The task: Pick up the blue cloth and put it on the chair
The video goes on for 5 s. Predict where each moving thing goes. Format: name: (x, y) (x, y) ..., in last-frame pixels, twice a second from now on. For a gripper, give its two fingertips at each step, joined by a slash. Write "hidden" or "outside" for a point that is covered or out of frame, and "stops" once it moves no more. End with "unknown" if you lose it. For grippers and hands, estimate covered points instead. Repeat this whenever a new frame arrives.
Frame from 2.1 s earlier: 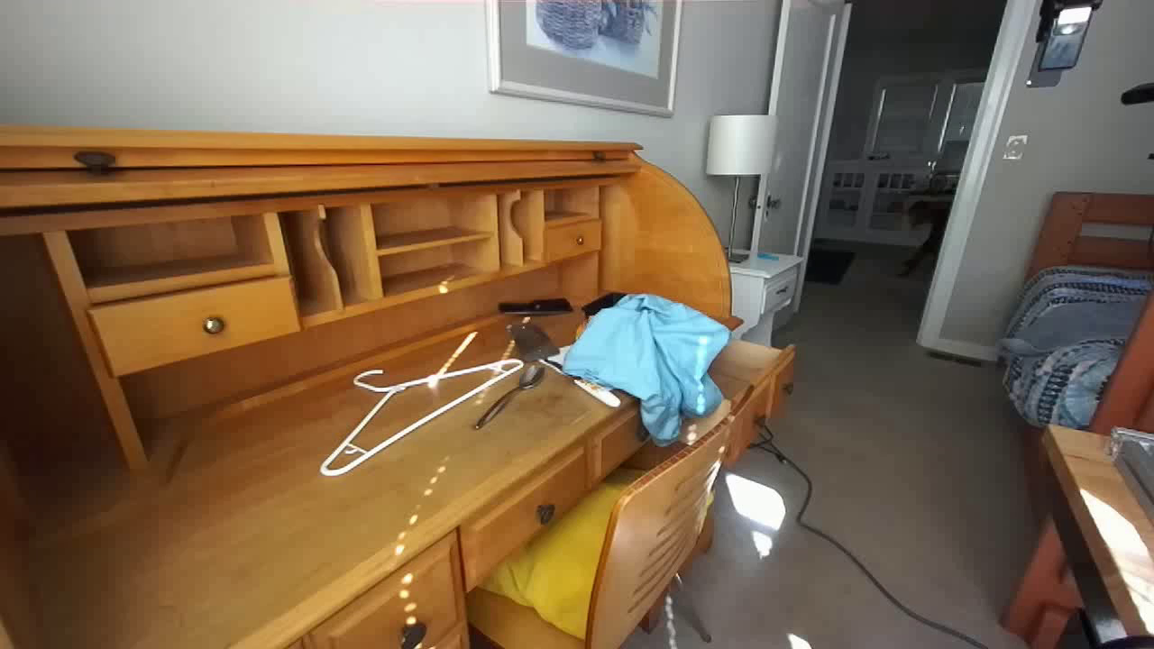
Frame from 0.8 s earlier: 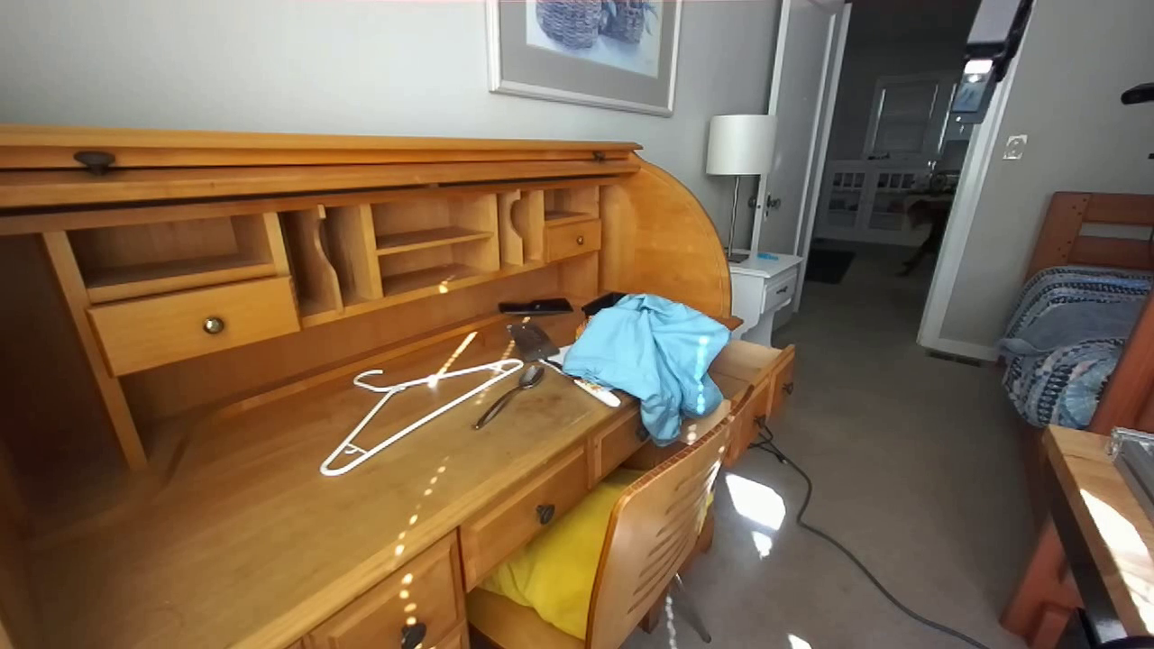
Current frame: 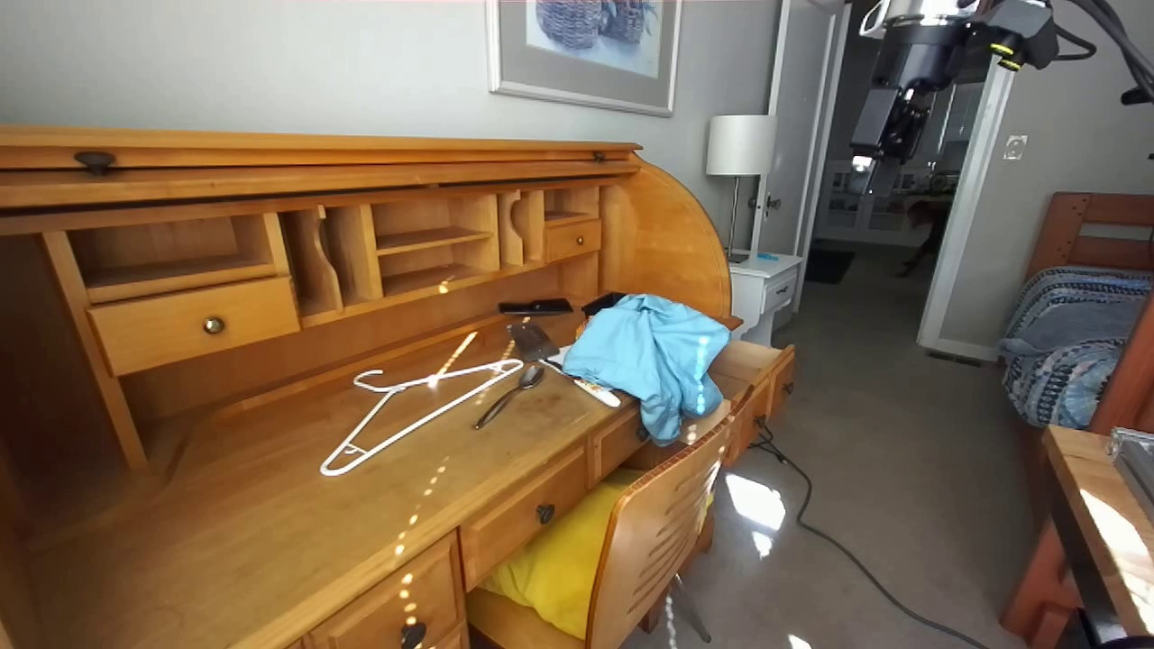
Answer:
gripper: (878, 194)/(855, 193) (876, 196)/(853, 196) (874, 201)/(851, 201) (861, 215)/(836, 219) (804, 293)/(771, 308) (743, 311)/(704, 326) (712, 322)/(673, 337) (725, 314)/(682, 326) (757, 335)/(711, 347) (753, 341)/(705, 347) (761, 332)/(713, 332)

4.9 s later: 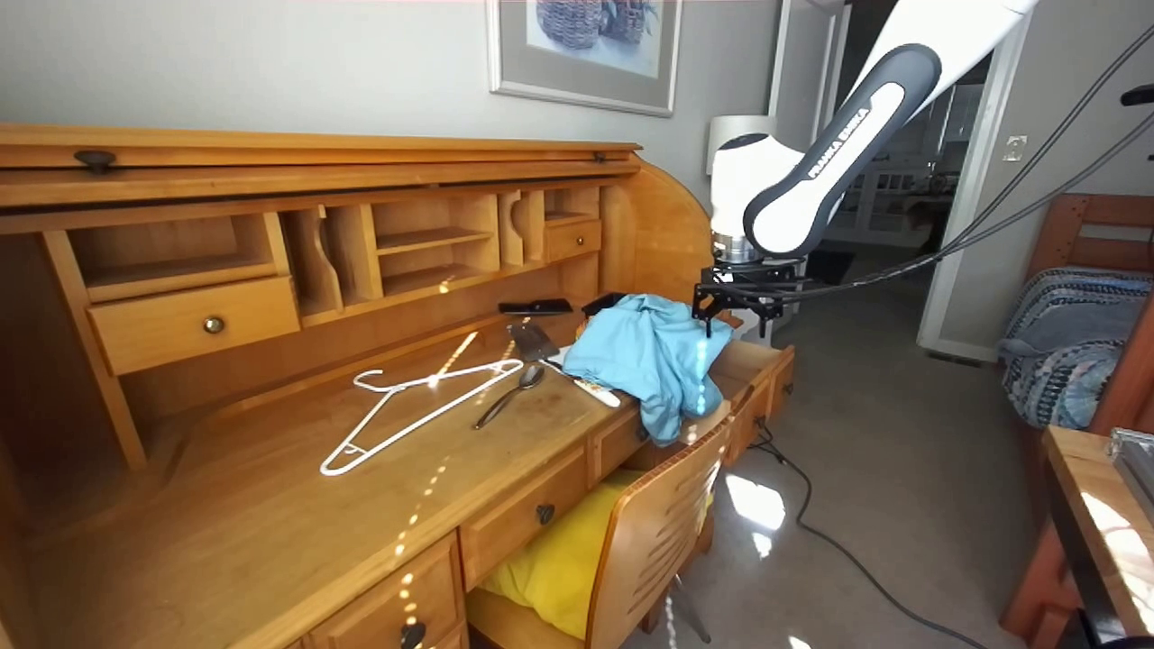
light blue cloth: (651, 357) (651, 357) (651, 357) (651, 357) (651, 357) (651, 357) (651, 357) (651, 357) (651, 357) (655, 348) (677, 308)
gripper: (760, 333)/(711, 334) (753, 336)/(714, 334) (733, 336)/(715, 335) (750, 321)/(708, 316) (772, 321)/(721, 315) (765, 329)/(718, 318) (753, 335)/(710, 323) (733, 339)/(703, 330) (719, 334)/(712, 332) (709, 296)/(707, 296) (692, 183)/(691, 183)

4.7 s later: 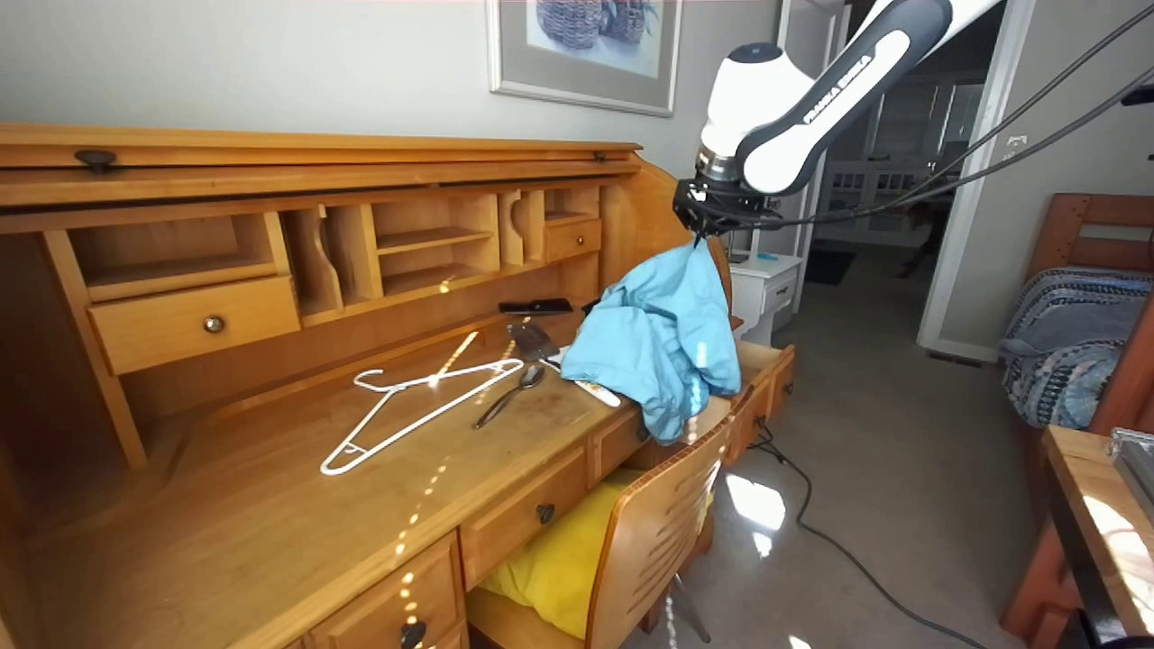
light blue cloth: (662, 337) (690, 283) (709, 256) (697, 286) (689, 318) (697, 343) (696, 362) (697, 368) (719, 418) (723, 412) (751, 406)
gripper: (699, 244)/(698, 244) (699, 137)/(698, 137) (718, 86)/(717, 86) (706, 115)/(705, 115) (692, 154)/(691, 154) (724, 219)/(722, 219) (723, 253)/(721, 253) (722, 252)/(720, 252) (773, 358)/(772, 358) (775, 346)/(774, 346) (863, 289)/(862, 289)

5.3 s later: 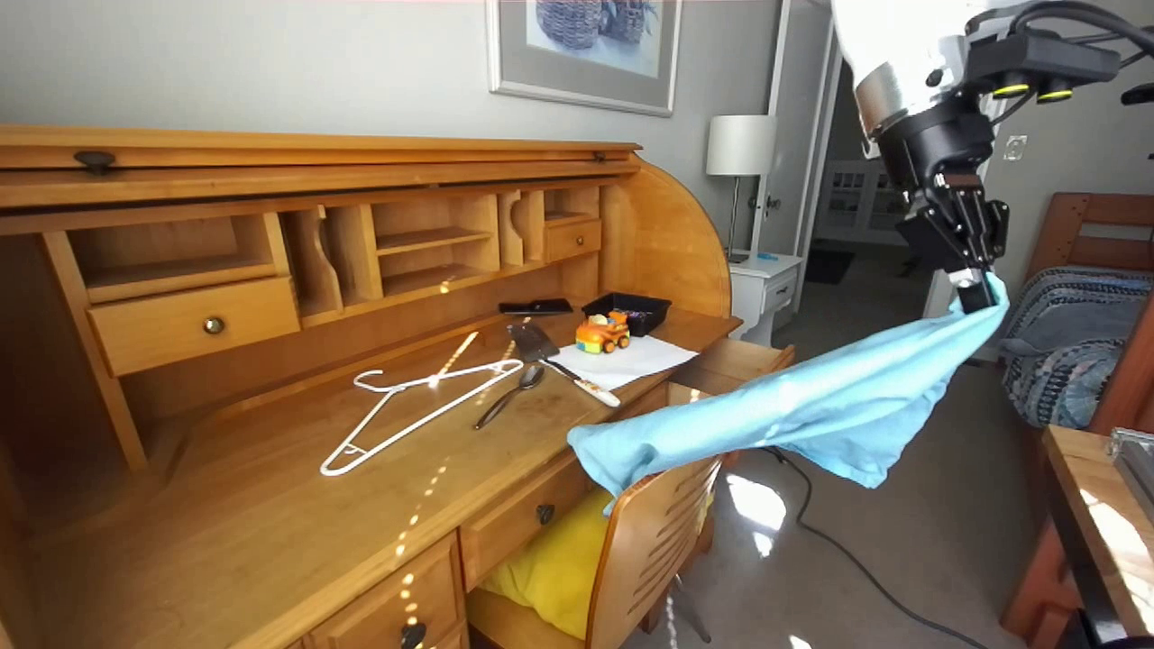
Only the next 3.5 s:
light blue cloth: (815, 402) (795, 458) (765, 484) (745, 490) (727, 495) (710, 502) stops
gripper: (979, 306)/(978, 307) (996, 407)/(995, 408) (934, 466)/(932, 466) (886, 481)/(884, 481) (858, 494)/(856, 494) (856, 491)/(831, 495) (870, 424)/(803, 435) (850, 327)/(772, 329)

